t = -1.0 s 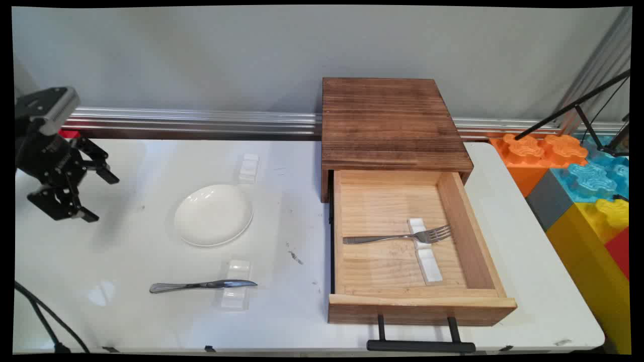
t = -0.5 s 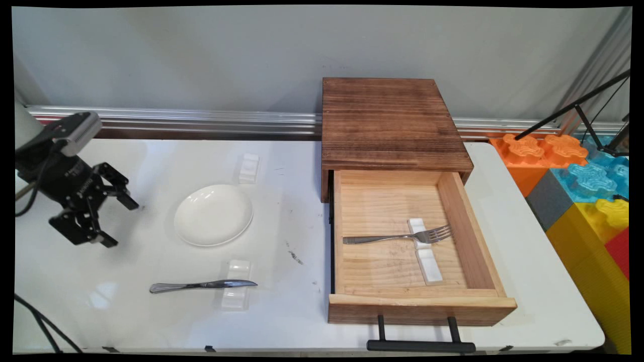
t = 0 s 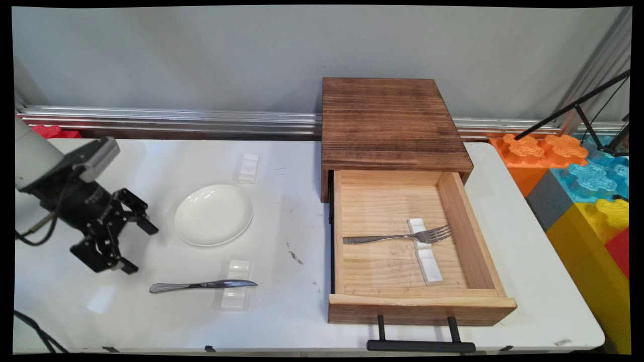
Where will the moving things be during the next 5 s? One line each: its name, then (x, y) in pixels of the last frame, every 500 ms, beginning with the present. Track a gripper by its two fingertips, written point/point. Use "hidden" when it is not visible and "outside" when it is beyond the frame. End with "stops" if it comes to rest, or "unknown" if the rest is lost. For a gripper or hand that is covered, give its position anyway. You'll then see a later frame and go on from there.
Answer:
silver table knife: (203, 286) (203, 286) (203, 286) (203, 286) (203, 286) (203, 286) (201, 287) (205, 284) (210, 270) (229, 255) (253, 246)
black robot gripper: (135, 270)/(156, 231) (156, 287)/(174, 247) (171, 295)/(187, 254) (186, 302)/(200, 261) (193, 300)/(204, 268) (200, 298)/(208, 276) (203, 291)/(206, 284) (206, 289)/(209, 281) (211, 277)/(214, 267) (229, 262)/(232, 252) (253, 253)/(256, 243)

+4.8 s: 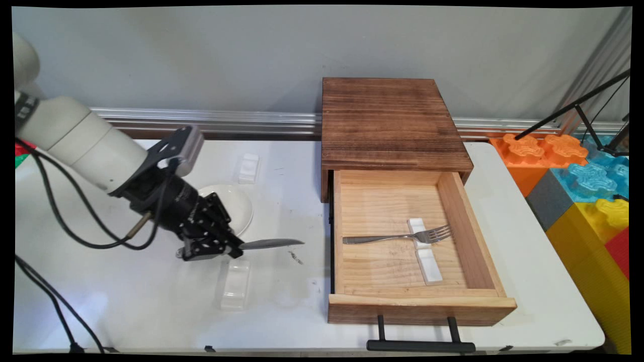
silver table knife: (240, 246) (275, 246) (324, 241) (360, 238) (386, 234) (406, 230) (417, 232) (416, 244) (413, 256) (409, 262) (406, 265)
black robot gripper: (240, 253)/(243, 243) (275, 253)/(277, 243) (322, 249)/(323, 239) (359, 245)/(359, 235) (387, 241)/(385, 231) (407, 237)/(405, 227) (418, 239)/(415, 229) (417, 250)/(414, 241) (413, 262)/(410, 253) (409, 268)/(406, 259) (406, 271)/(403, 262)

